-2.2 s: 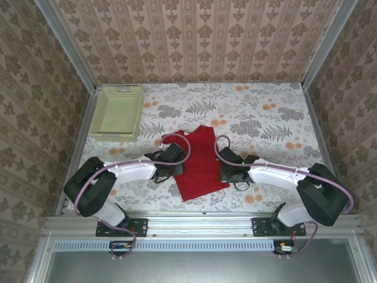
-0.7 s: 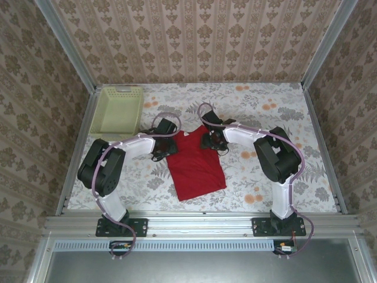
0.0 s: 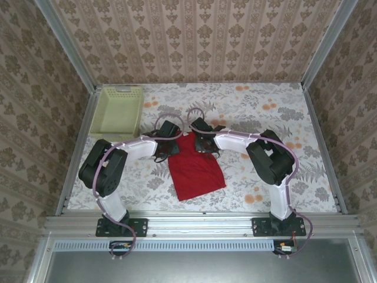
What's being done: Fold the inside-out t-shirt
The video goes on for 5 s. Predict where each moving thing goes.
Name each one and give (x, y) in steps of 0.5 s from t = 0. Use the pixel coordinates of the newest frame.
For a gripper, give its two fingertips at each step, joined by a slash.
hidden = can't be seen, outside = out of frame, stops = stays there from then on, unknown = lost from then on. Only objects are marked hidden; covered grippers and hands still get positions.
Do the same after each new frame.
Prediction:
red t-shirt: (195, 165) (196, 173) (195, 155) (190, 121) (190, 129) (191, 147) (190, 141) (191, 142) (191, 145) (191, 150) (191, 155)
robot's left gripper: (170, 152)/(175, 151) (178, 155)/(179, 155) (173, 140)/(174, 139) (167, 100)/(167, 100) (181, 146)/(182, 146) (175, 160)/(176, 160) (170, 133)/(171, 133) (170, 137)/(173, 137) (162, 143)/(173, 140) (174, 153)/(178, 152) (170, 170)/(172, 170)
robot's right gripper: (200, 148)/(205, 149) (202, 157)/(203, 157) (208, 138)/(208, 139) (207, 101)/(208, 101) (213, 137)/(213, 137) (212, 154)/(213, 154) (208, 128)/(209, 128) (207, 134)/(207, 134) (207, 137)/(217, 138) (210, 150)/(213, 150) (214, 164)/(216, 165)

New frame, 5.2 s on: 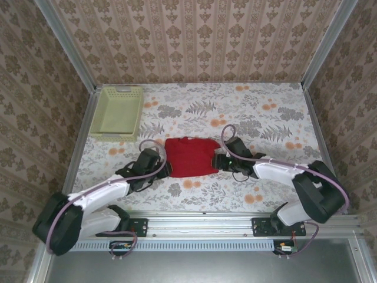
red t-shirt: (191, 157) (191, 157) (191, 157) (191, 157) (191, 157) (196, 152) (224, 138) (254, 132) (264, 132) (272, 123) (286, 108)
robot's left gripper: (161, 169)/(169, 167) (169, 141)/(178, 139) (167, 151)/(177, 148) (166, 158)/(178, 156) (153, 156)/(165, 153) (124, 155)/(139, 149) (123, 159)/(139, 152) (121, 160)/(137, 152) (122, 159)/(138, 152) (122, 157)/(138, 149) (125, 158)/(143, 150)
robot's right gripper: (214, 162)/(223, 163) (206, 137)/(218, 137) (216, 145)/(224, 145) (203, 156)/(211, 155) (207, 155)/(220, 152) (186, 166)/(203, 159) (213, 142)/(230, 138) (253, 136)/(271, 138) (250, 148)/(268, 155) (265, 130)/(282, 137) (280, 120)/(298, 124)

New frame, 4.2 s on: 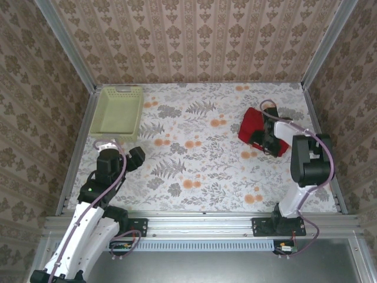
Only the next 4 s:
red t-shirt: (265, 132) (278, 117) (286, 108) stops
robot's left gripper: (123, 157)/(139, 150) (122, 158)/(138, 150) (128, 156)/(147, 149) (120, 145)/(141, 141) (111, 144)/(133, 143) (109, 137)/(131, 137) (114, 132)/(134, 132) stops
robot's right gripper: (253, 145)/(269, 153) (273, 127)/(290, 133) (276, 121)/(295, 123) (256, 135)/(277, 135) (257, 131)/(278, 133) (253, 131)/(273, 132) stops

